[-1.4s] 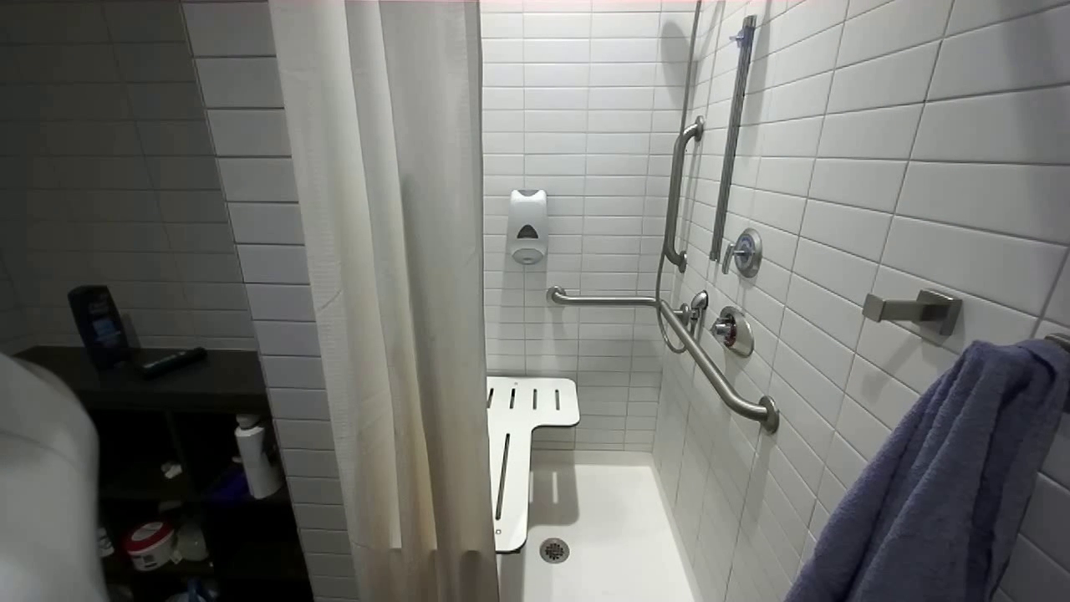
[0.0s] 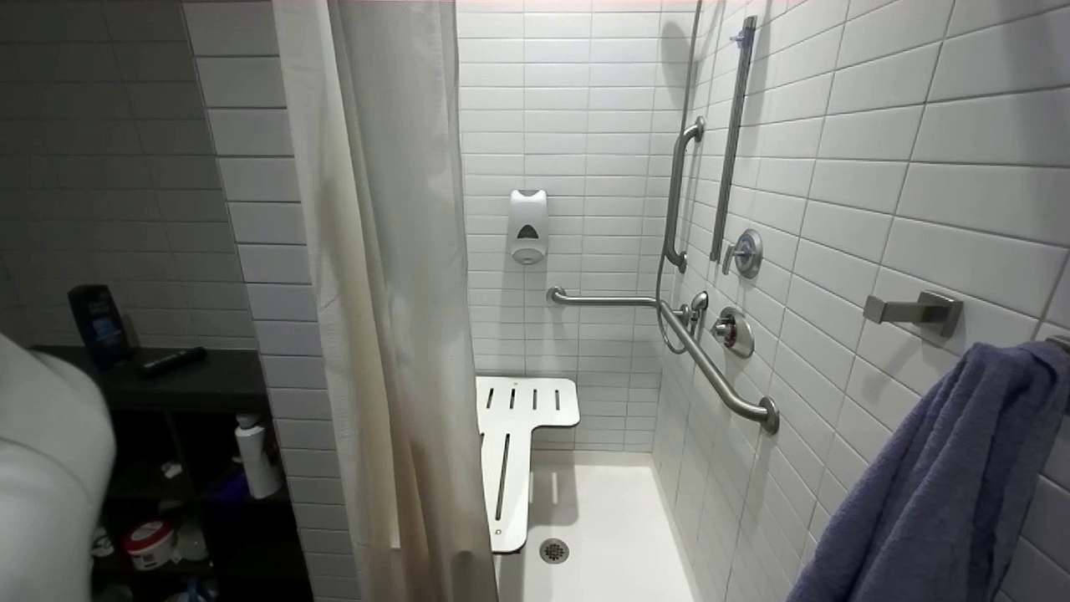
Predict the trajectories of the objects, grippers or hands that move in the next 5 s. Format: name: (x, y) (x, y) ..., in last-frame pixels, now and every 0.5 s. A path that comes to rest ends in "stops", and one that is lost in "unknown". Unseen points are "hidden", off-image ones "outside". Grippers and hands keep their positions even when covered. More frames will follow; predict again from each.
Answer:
white shower curtain: (393, 286) (395, 281) (395, 282) (395, 282) (395, 283) (394, 283) (395, 283) (392, 284) (385, 286) (378, 289) (367, 290)

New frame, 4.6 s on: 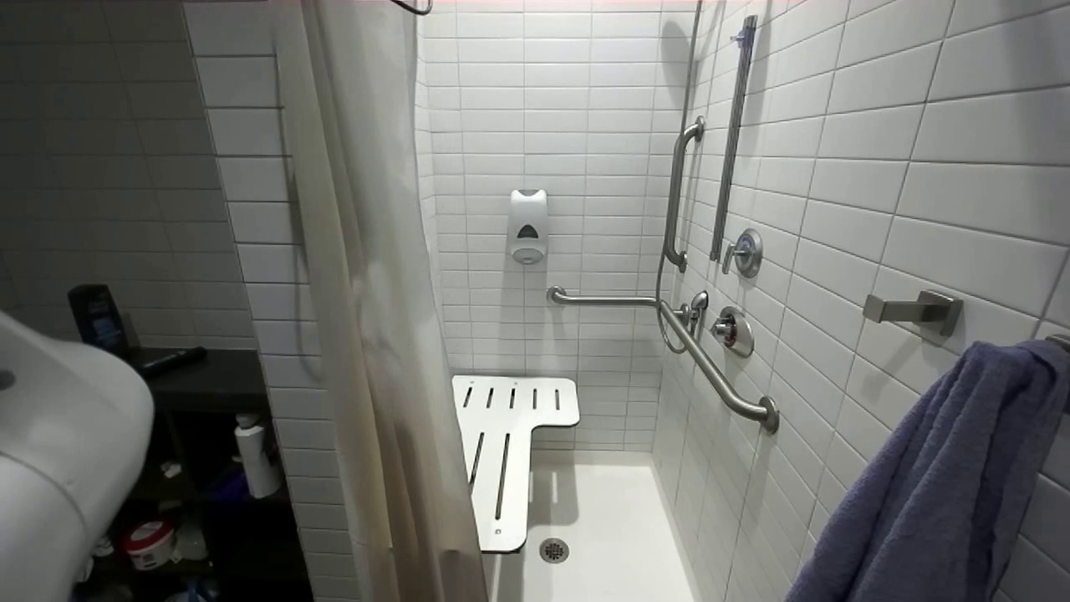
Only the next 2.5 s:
white shower curtain: (376, 289) (365, 290) (354, 291) stops

